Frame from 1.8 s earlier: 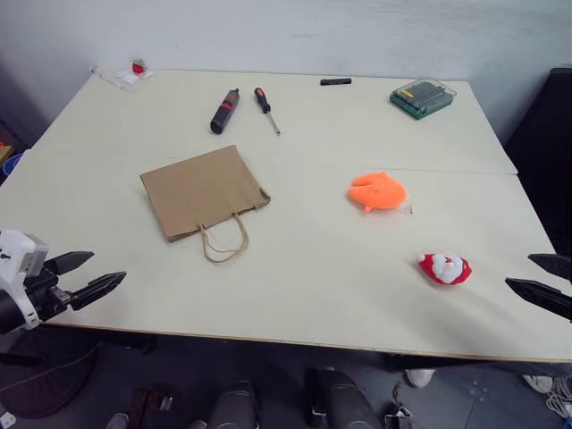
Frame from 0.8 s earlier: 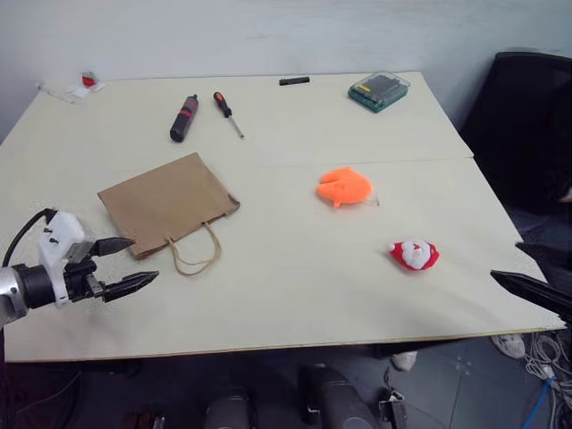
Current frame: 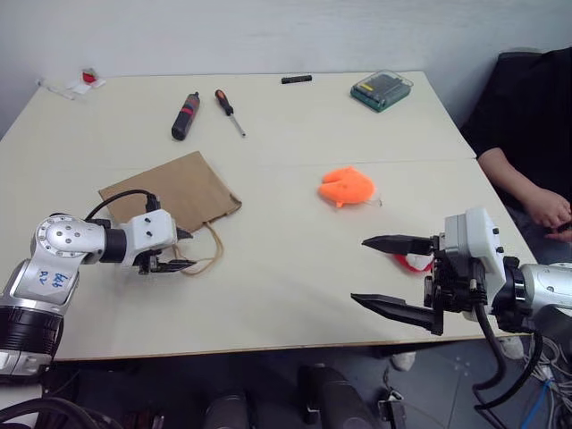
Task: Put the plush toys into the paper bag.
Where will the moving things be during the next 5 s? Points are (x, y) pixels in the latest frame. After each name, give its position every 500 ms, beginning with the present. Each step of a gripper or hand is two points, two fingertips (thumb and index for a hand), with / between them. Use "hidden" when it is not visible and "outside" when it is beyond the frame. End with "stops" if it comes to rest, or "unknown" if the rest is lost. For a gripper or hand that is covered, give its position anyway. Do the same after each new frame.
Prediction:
brown paper bag: (170, 204) (210, 217) (251, 231) (244, 234) (239, 227) (238, 227) (240, 227) (238, 229) (233, 229) (229, 228) (227, 228)
orange plush toy: (347, 186) (349, 186) (351, 186) (349, 185) (348, 185) (348, 185) (349, 185) (348, 185) (343, 184) (337, 180) (320, 190)
left gripper: (193, 237)/(197, 263) (248, 216)/(250, 231) (303, 196)/(304, 199) (299, 203)/(299, 207) (274, 154)/(275, 158) (280, 156)/(280, 160) (274, 171)/(274, 175) (267, 182)/(267, 186) stops
right gripper: (362, 242)/(350, 295) (343, 235)/(336, 263) (324, 227)/(322, 231) (275, 243)/(273, 247) (266, 237)/(265, 242) (263, 241)/(262, 245) (302, 251)/(300, 254) (369, 239)/(358, 248) (383, 195)/(366, 217) (355, 175)/(342, 196) (332, 187)/(326, 199)
human hand on the left: (570, 212)/(565, 223) (570, 213)/(567, 225) (570, 214)/(568, 226) (568, 214)/(562, 226) (568, 212)/(563, 224) (568, 212)/(563, 223) (570, 212)/(565, 224) (568, 211)/(563, 223) (563, 208)/(556, 220) (555, 202)/(550, 215) (555, 201)/(549, 213)
human hand on the right: (563, 226)/(546, 236) (564, 228)/(548, 238) (566, 230)/(550, 240) (565, 226)/(548, 235) (564, 225)/(546, 235) (564, 225)/(545, 235) (565, 226)/(547, 236) (565, 221)/(546, 235) (560, 213)/(541, 231) (553, 207)/(535, 226) (553, 206)/(535, 225)

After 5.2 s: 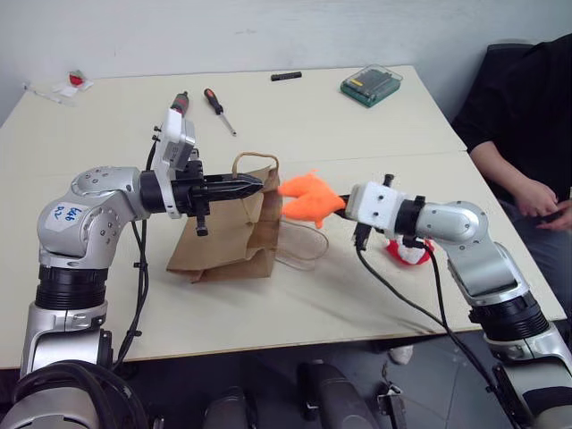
brown paper bag: (228, 228) (216, 238) (206, 248) (217, 238) (225, 235) (223, 241) (223, 240) (223, 240) (219, 241) (215, 241) (200, 252)
orange plush toy: (310, 198) (256, 225) hidden (231, 239) (237, 243) (231, 248) (231, 248) (231, 248) (229, 248) (230, 248) (224, 244)
Santa plush toy: (409, 249) (411, 249) (405, 248) (407, 248) (413, 250) (409, 240) (410, 240) (410, 240) (386, 232) (275, 214) (220, 214)
left gripper: (263, 182)/(263, 186) (273, 175)/(273, 179) (282, 177)/(283, 181) (256, 166)/(257, 171) (239, 180)/(240, 185) (234, 180)/(235, 183) (231, 179)/(232, 182) (233, 179)/(234, 182) (235, 179)/(236, 182) (238, 179)/(239, 184) (251, 181)/(252, 186)
right gripper: (322, 197)/(320, 205) (256, 221)/(256, 230) (229, 231)/(231, 252) (266, 211)/(266, 258) (413, 216)/(379, 240) (420, 248)/(408, 251) (426, 241)/(415, 242) (431, 234)/(405, 232) (394, 227)/(378, 230) (278, 208)/(267, 215) (226, 207)/(216, 215)
human hand on the left: (558, 202)/(551, 214) (559, 203)/(552, 215) (551, 198)/(545, 210) (552, 198)/(547, 211) (565, 210)/(558, 222) (565, 211)/(559, 222) (565, 211)/(559, 222) (564, 211)/(558, 222) (559, 208)/(553, 219) (552, 204)/(546, 215) (542, 198)/(538, 210)
human hand on the right: (556, 206)/(537, 226) (558, 207)/(539, 227) (550, 203)/(530, 223) (551, 204)/(532, 224) (563, 214)/(542, 233) (564, 214)/(542, 234) (564, 214)/(542, 234) (563, 214)/(542, 234) (558, 212)/(538, 231) (551, 209)/(533, 228) (542, 205)/(525, 223)

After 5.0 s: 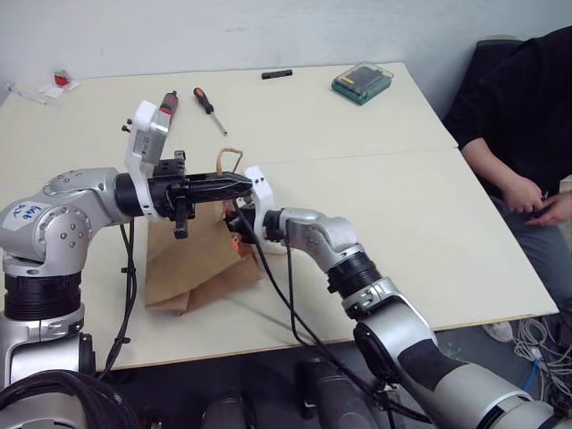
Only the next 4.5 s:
brown paper bag: (200, 252) (212, 256) (212, 256) (220, 252) (261, 225) (291, 196) (286, 196) (287, 196) (288, 196) (303, 201)
orange plush toy: (224, 244) hidden hidden hidden (274, 222) (292, 201) (287, 199) (286, 199) (281, 197) hidden
Santa plush toy: (220, 214) hidden hidden hidden (275, 196) (303, 181) (298, 181) (299, 181) hidden hidden
left gripper: (251, 181)/(252, 186) (241, 174)/(242, 179) (244, 176)/(245, 181) (245, 172)/(246, 177) (259, 150)/(260, 155) (266, 128)/(271, 137) (240, 146)/(254, 166) (239, 198)/(261, 226) (257, 199)/(285, 224) (275, 201)/(284, 208)
right gripper: (226, 207)/(216, 215) (254, 198)/(234, 212) (310, 214)/(288, 219) (287, 194)/(281, 197) (318, 151)/(313, 154) (337, 124)/(325, 133) (347, 150)/(323, 167) (340, 209)/(328, 224) (294, 228)/(291, 232) (350, 239)/(346, 248)
human hand on the left: (542, 198)/(538, 210) (540, 197)/(535, 208) (539, 197)/(534, 208) (539, 197)/(534, 208) (549, 202)/(544, 213) (554, 206)/(548, 216) (555, 209)/(548, 220) (554, 211)/(547, 222) (553, 213)/(546, 223) outside
human hand on the right: (542, 205)/(525, 223) (540, 202)/(524, 221) (539, 202)/(524, 220) (538, 202)/(523, 220) (545, 206)/(531, 224) outside (554, 213)/(542, 230) (554, 216)/(539, 233) (553, 217)/(542, 234) outside

